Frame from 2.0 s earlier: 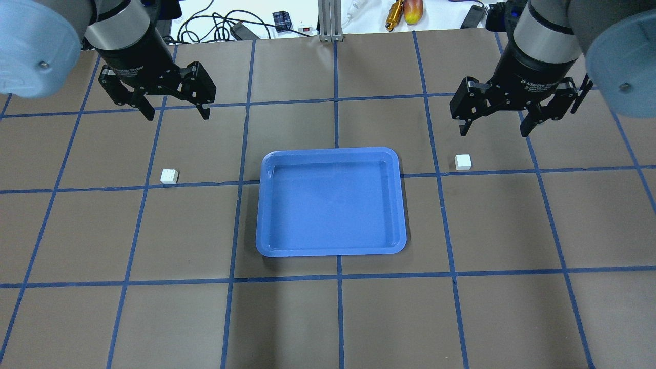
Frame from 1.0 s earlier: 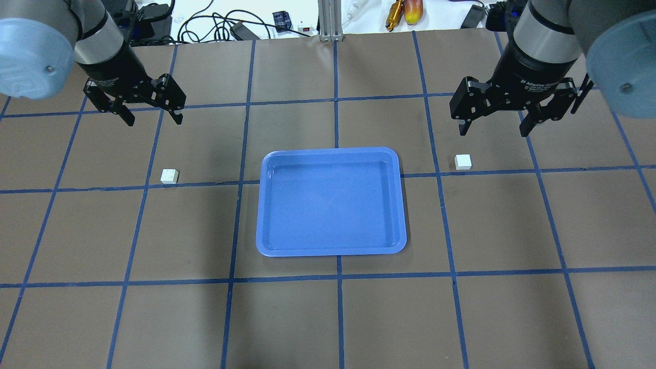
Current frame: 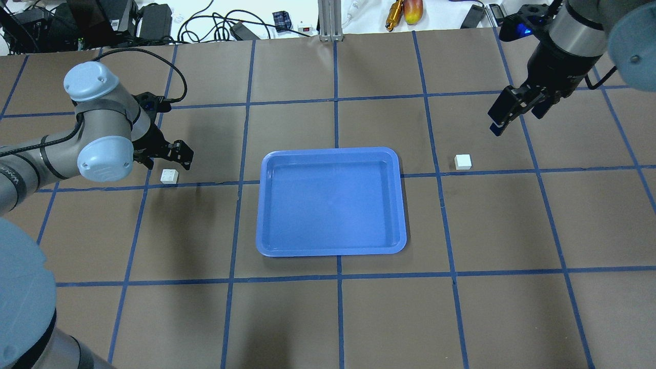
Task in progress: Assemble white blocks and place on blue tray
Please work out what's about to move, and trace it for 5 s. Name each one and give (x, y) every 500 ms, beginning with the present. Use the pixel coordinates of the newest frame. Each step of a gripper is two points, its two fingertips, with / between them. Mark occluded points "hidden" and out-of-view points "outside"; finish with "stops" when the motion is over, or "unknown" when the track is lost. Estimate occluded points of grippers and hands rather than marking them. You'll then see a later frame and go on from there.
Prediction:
white block: (169, 176) (169, 176) (169, 176) (170, 175) (181, 167) (222, 175) (262, 183) (299, 190) (312, 195) (324, 200) (329, 204)
robot's left gripper: (155, 167)/(188, 167) (152, 173)/(183, 173) (159, 176)/(179, 176) (164, 176)/(176, 176) (177, 168)/(190, 168) (210, 165)/(223, 164) (258, 176)/(272, 174) (294, 192)/(308, 189) (312, 199)/(325, 196) (319, 201)/(333, 198) (323, 205)/(337, 203)
robot's right gripper: (493, 132)/(532, 117) (513, 133)/(536, 110) (522, 140)/(529, 114) (513, 147)/(508, 118) (495, 149)/(489, 121) (484, 166)/(477, 138) (479, 177)/(471, 149) (475, 177)/(467, 148) (472, 178)/(463, 149) (470, 178)/(462, 150) (467, 176)/(461, 155)

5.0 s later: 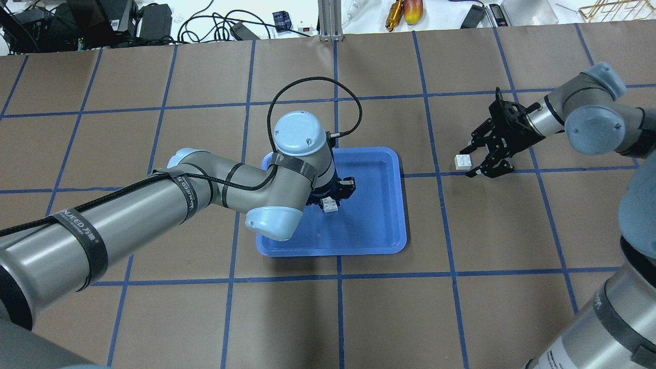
white block: (462, 162) (463, 163) (462, 161) (453, 156) (408, 155) (372, 164) (365, 174) (358, 189) (352, 199) stops
robot's left gripper: (323, 205)/(337, 203) (318, 204)/(347, 199) (310, 187)/(340, 182) (305, 169)/(313, 167) (309, 171)/(309, 171) (308, 193)/(308, 193) (316, 204)/(317, 204) stops
robot's right gripper: (467, 176)/(461, 155) (465, 173)/(461, 158) (463, 171)/(459, 159) (453, 162)/(451, 150) (408, 161)/(406, 149) (372, 172)/(371, 160) (360, 190)/(360, 178) (353, 201)/(352, 189) (353, 208)/(352, 196) stops

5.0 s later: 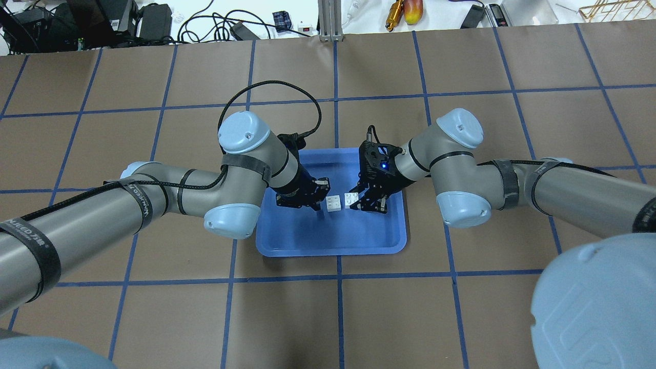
robot's left gripper: (318, 208)/(318, 208) (318, 209)/(318, 209) (319, 209)/(319, 209) (319, 208)/(319, 208) (323, 208)/(323, 208) (325, 208)/(325, 208) (328, 211)/(328, 211) (320, 196)/(320, 196) (284, 164)/(284, 164) (214, 153)/(214, 153) (175, 143)/(177, 144)
robot's right gripper: (352, 207)/(351, 195) (348, 210)/(347, 197) (345, 213)/(344, 199) (347, 216)/(349, 186) (356, 198)/(374, 174) (374, 160)/(407, 150) (426, 110)/(471, 102) (445, 102)/(498, 99) (452, 103)/(506, 106) (463, 99)/(519, 106) (477, 103)/(534, 112)

